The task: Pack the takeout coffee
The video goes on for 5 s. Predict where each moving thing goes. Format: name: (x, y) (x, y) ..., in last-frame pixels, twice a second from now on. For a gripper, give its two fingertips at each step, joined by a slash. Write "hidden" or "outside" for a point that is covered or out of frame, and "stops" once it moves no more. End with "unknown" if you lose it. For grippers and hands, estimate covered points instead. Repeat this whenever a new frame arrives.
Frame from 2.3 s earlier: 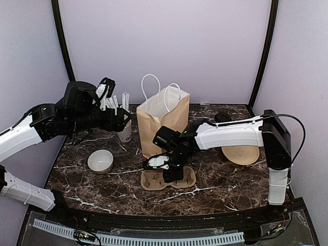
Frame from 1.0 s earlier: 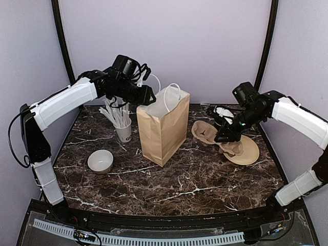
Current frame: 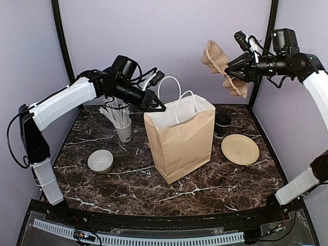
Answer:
brown paper bag: (180, 136) (185, 146) (186, 149) (186, 150) (186, 150) (186, 150) (185, 150) (183, 147) (181, 138) (179, 125) (177, 123)
cardboard cup carrier: (223, 69) (218, 95) (217, 118) (218, 122) (219, 123) (219, 123) (218, 123) (216, 118) (215, 108) (253, 164) (261, 181)
robot's left gripper: (164, 110)/(165, 110) (172, 120)/(174, 121) (161, 107)/(167, 111) (157, 105)/(163, 110) (157, 110)/(162, 115) (157, 109)/(163, 114) (165, 116)/(170, 121) (169, 118)/(172, 121) (167, 109)/(167, 110) (168, 102)/(169, 102) (163, 97)/(169, 102)
robot's right gripper: (226, 71)/(227, 67) (219, 78)/(219, 73) (219, 85)/(218, 80) (221, 96)/(222, 88) (225, 112)/(225, 101) (225, 121)/(224, 111) (224, 121)/(223, 116) (225, 117)/(225, 114) (228, 100)/(227, 96) (217, 142)/(215, 138) (233, 153)/(233, 147)

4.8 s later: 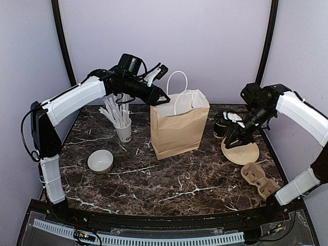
cardboard cup carrier: (261, 181) (261, 181) (260, 174) (260, 165) (260, 164) (260, 169) (260, 170) (260, 170) (260, 169) (260, 167) (260, 167)
tan round plate: (240, 150) (240, 150) (241, 149) (257, 162) (262, 168) stops
robot's left gripper: (164, 98)/(169, 101) (156, 97)/(164, 102) (154, 97)/(162, 102) (152, 96)/(161, 101) (151, 95)/(160, 100) (149, 98)/(158, 103) stops
robot's right gripper: (227, 147)/(226, 144) (247, 168)/(250, 162) (242, 172)/(243, 170) (216, 175)/(216, 172) (227, 162)/(228, 156) (256, 164)/(255, 154) (265, 171)/(261, 160) (263, 168)/(261, 160) (264, 171)/(261, 163) (262, 163)/(260, 157) (260, 167)/(257, 159)

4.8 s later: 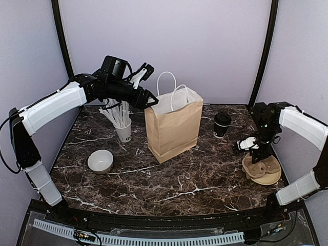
cardboard cup carrier: (260, 167) (260, 167) (259, 166) (260, 166) (253, 163) (216, 166) (208, 177) (210, 169) (216, 150) (227, 125) (224, 92)
robot's left gripper: (149, 97)/(158, 102) (150, 98)/(158, 103) (150, 99)/(158, 104) (150, 99)/(159, 105) (151, 100)/(159, 105) (148, 99)/(156, 104) (146, 99)/(154, 105) (146, 99)/(154, 105) (145, 88)/(155, 94) (153, 89)/(162, 93) (163, 97)/(165, 98)
robot's right gripper: (254, 163)/(252, 155) (264, 170)/(262, 160) (262, 169)/(260, 160) (261, 166)/(260, 161) (255, 162)/(253, 157) (215, 166)/(214, 161) (209, 180)/(207, 173) (209, 180)/(207, 175) (214, 167)/(213, 162) (229, 124)/(230, 120) (227, 90)/(228, 86)

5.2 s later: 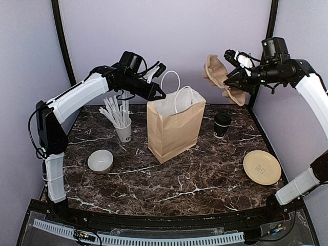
brown paper bag: (174, 123) (181, 127) (188, 137) (191, 140) (191, 140) (191, 136) stops
cardboard cup carrier: (223, 80) (213, 68) (199, 88) (196, 101) (194, 108) (192, 99) (190, 99) (193, 92) (193, 89) (191, 100) (194, 112)
robot's left gripper: (164, 97)/(165, 97) (170, 101)/(170, 101) (176, 107)/(176, 107) (179, 112)/(180, 113) (175, 110)/(180, 112) (165, 94)/(171, 97) (164, 100)/(170, 103) (161, 100)/(167, 104) (160, 104)/(166, 107) (158, 103)/(164, 107) (152, 106)/(159, 110)
robot's right gripper: (225, 82)/(227, 78) (218, 70)/(219, 66) (204, 90)/(203, 84) (198, 108)/(197, 104) (197, 111)/(196, 107) (196, 101)/(195, 97) (193, 101)/(193, 97) (198, 92)/(198, 89) (197, 90)/(197, 86) (192, 105)/(192, 101) (196, 114)/(196, 111)

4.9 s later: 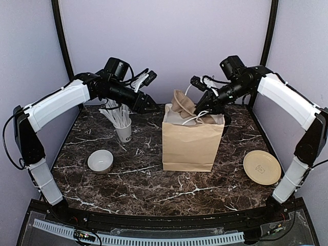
brown paper bag: (191, 136) (195, 136) (195, 137) (199, 138) (204, 140) (206, 139) (205, 139) stops
cardboard cup carrier: (194, 111) (196, 119) (196, 122) (200, 125) (205, 132) (206, 134) (206, 134) (202, 128) stops
robot's left gripper: (152, 106)/(159, 110) (149, 108)/(156, 113) (147, 112)/(154, 116) (147, 112)/(154, 117) (148, 111)/(154, 116) (149, 113)/(156, 117) (149, 113)/(156, 118) (152, 114)/(156, 122) (174, 114)/(175, 129) (179, 114)/(181, 127) (180, 123)/(181, 132)
robot's right gripper: (196, 113)/(196, 110) (198, 122)/(198, 118) (196, 129)/(196, 125) (201, 127)/(201, 124) (208, 139)/(209, 135) (207, 140)/(207, 136) (205, 139)/(205, 135) (203, 132)/(203, 128) (204, 131)/(204, 127) stops

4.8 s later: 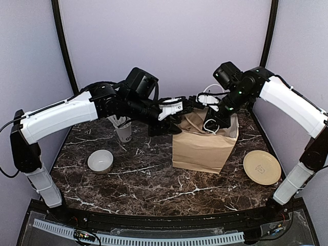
brown paper bag: (203, 139) (203, 139) (204, 139) (207, 140) (210, 141) (211, 143) (212, 144) (211, 145) (206, 145) (200, 145) (196, 148)
cardboard cup carrier: (202, 127) (202, 126) (204, 127) (207, 128) (211, 130) (211, 138) (211, 145) hidden hidden hidden hidden
robot's left gripper: (180, 123)/(180, 132) (180, 124)/(181, 130) (182, 129)/(182, 130) (186, 129)/(186, 129) (189, 131)/(189, 131) (189, 133)/(189, 133) (190, 138)/(190, 138) (188, 135)/(188, 135) (186, 132)/(186, 133) (179, 122)/(179, 123) (174, 131)/(177, 137)
robot's right gripper: (204, 129)/(205, 126) (204, 129)/(205, 126) (207, 129)/(208, 125) (213, 129)/(213, 125) (216, 131)/(216, 127) (217, 137)/(217, 134) (215, 146)/(215, 142) (217, 141)/(215, 128) (216, 130)/(213, 115) (209, 87)/(211, 74) (209, 99)/(210, 88)

